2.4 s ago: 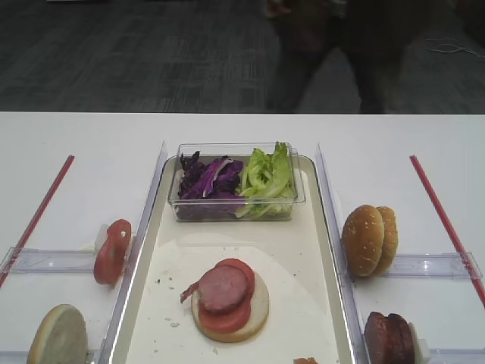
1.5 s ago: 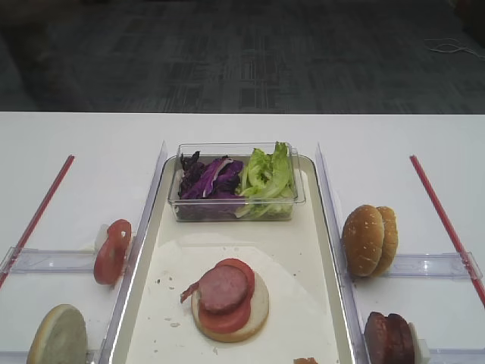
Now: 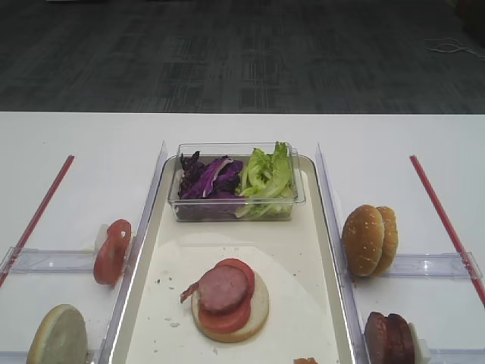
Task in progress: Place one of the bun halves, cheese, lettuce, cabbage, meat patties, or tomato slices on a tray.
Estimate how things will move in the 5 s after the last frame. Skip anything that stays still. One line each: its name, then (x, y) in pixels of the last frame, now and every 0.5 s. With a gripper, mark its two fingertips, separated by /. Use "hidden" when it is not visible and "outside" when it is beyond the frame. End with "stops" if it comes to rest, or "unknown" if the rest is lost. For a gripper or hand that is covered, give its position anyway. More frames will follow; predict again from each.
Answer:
black robot gripper: outside outside outside (0, 126)/(58, 121) (29, 123)/(83, 118) (49, 127)/(100, 124) (121, 128)/(167, 128) (184, 144)/(226, 147) (188, 158)/(225, 162) (191, 172)/(224, 176) (195, 181)/(222, 186)

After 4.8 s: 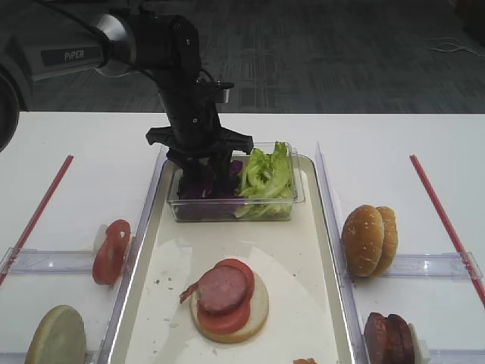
purple cabbage strip: (207, 178) (206, 178) (205, 177) (203, 173) (202, 166) (200, 153) (196, 135) (197, 164) (201, 213) (205, 261) (215, 281)
black robot gripper: (194, 181)/(224, 186) (197, 181)/(218, 185) (201, 181)/(213, 184) (202, 177)/(210, 179) (202, 169)/(209, 171) (202, 156)/(210, 159) (199, 140)/(207, 143) (200, 170)/(208, 173) (204, 219)/(212, 223) (208, 268)/(217, 273) (218, 286)/(227, 291)

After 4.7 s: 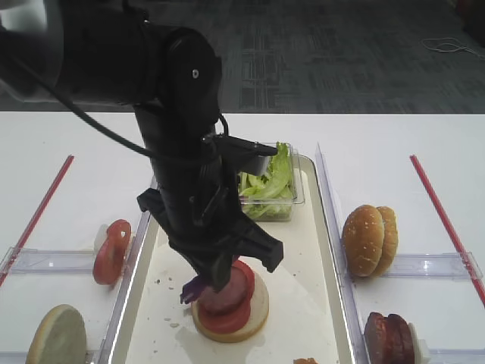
purple cabbage strip: (206, 279) (219, 283) (221, 281) (221, 285) (220, 289) (220, 286) (221, 284) (223, 282) stops
black robot gripper: (210, 286)/(218, 291) (223, 287)/(231, 291) (226, 284)/(234, 289) (224, 289)/(232, 294) (221, 290)/(237, 298) (208, 278)/(247, 298) (202, 265)/(246, 289) (203, 244)/(251, 269) (207, 227)/(255, 250) (173, 207)/(221, 226) (109, 175)/(157, 184)

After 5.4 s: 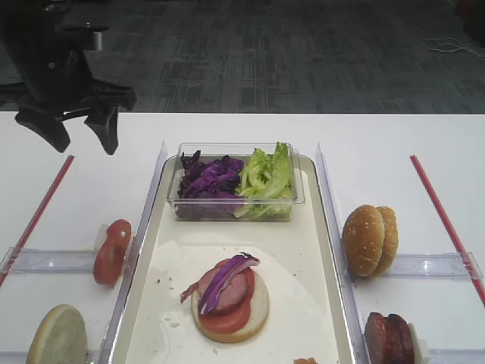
black robot gripper: (62, 152)/(111, 155) (23, 146)/(74, 146) (5, 145)/(52, 144) (0, 186)/(2, 184) outside outside outside outside outside outside outside

